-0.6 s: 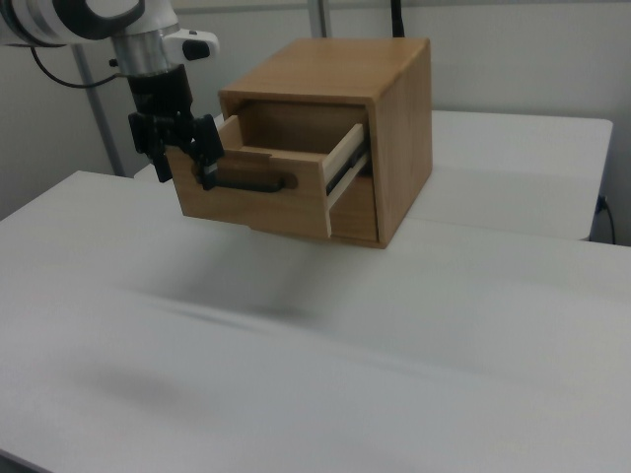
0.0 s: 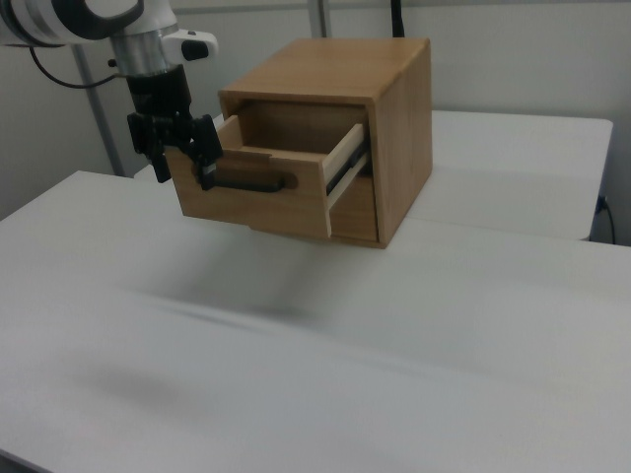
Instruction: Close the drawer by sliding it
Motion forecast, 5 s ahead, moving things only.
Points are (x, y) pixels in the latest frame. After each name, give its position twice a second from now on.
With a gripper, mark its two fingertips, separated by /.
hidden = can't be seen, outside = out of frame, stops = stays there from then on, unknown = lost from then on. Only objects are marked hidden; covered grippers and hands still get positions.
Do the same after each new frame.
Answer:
wooden drawer with black handle: (268, 169) (269, 169) (270, 168) (272, 166) (281, 158) (290, 150) (294, 145) (299, 140) stops
gripper: (210, 188)/(169, 181) (203, 196)/(178, 192) (217, 203)/(214, 202) (244, 190)/(241, 189) (259, 180)/(256, 180) (279, 162)/(277, 161) (289, 150)/(286, 149) (295, 146)/(293, 146) (296, 151)/(293, 150) (253, 186)/(227, 180) (206, 191)/(170, 183)

